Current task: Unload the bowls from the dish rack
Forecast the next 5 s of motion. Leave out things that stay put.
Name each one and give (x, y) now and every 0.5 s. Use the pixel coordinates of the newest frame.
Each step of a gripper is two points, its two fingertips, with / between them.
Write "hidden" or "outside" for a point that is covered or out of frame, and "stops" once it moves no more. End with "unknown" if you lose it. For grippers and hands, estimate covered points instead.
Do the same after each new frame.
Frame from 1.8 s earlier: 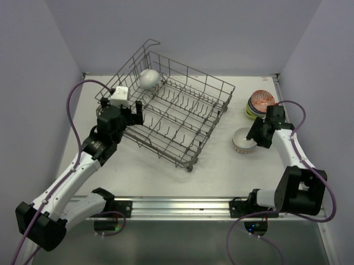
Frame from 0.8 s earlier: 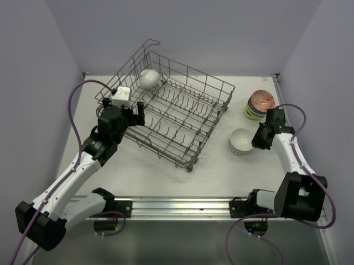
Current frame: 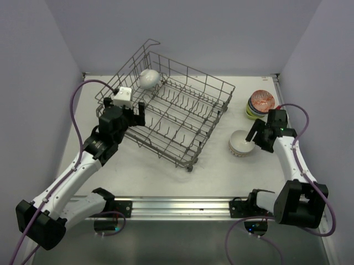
pale blue-white bowl: (149, 79) hidden hidden hidden hidden hidden (149, 79) (148, 78) (143, 73) hidden (158, 108)
robot's left gripper: (122, 106)/(143, 109) (136, 95)/(150, 98) (157, 75)/(158, 76) (147, 74)/(162, 83) (143, 71)/(158, 80) (145, 73)/(159, 83) (147, 72)/(157, 79) (145, 72)/(156, 79) (141, 68)/(152, 75) (143, 67)/(158, 72) (150, 92)/(164, 95)
robot's right gripper: (248, 140)/(262, 147) (246, 129)/(259, 136) (238, 126)/(250, 133) (236, 125)/(247, 132) (235, 126)/(246, 133) (235, 126)/(246, 133) (234, 127)/(245, 134) (234, 127)/(245, 134) (234, 126)/(245, 133) (235, 124)/(246, 131) (226, 116)/(236, 121)

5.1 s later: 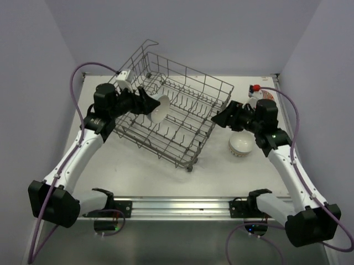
pale blue-white bowl: (158, 108) (164, 119) (167, 122) (166, 122) (172, 120) (190, 120) (217, 125) (243, 131) (243, 137) (243, 141) (243, 141)
robot's left gripper: (148, 100)/(160, 102) (155, 109)/(163, 111) (159, 116)/(164, 116) (157, 116)/(161, 113) (149, 101)/(160, 102) (136, 104)/(136, 104) (120, 107)/(134, 107) (117, 107)/(134, 107) (118, 109)/(135, 109) stops
robot's right gripper: (213, 118)/(223, 120) (177, 119)/(188, 119) (173, 117)/(182, 118) (173, 122)/(173, 122) (180, 118)/(181, 118) (208, 112)/(208, 112) (256, 124)/(257, 124) (253, 138)/(253, 138) (252, 144)/(253, 145) (247, 141)/(259, 146) (245, 113)/(264, 121)

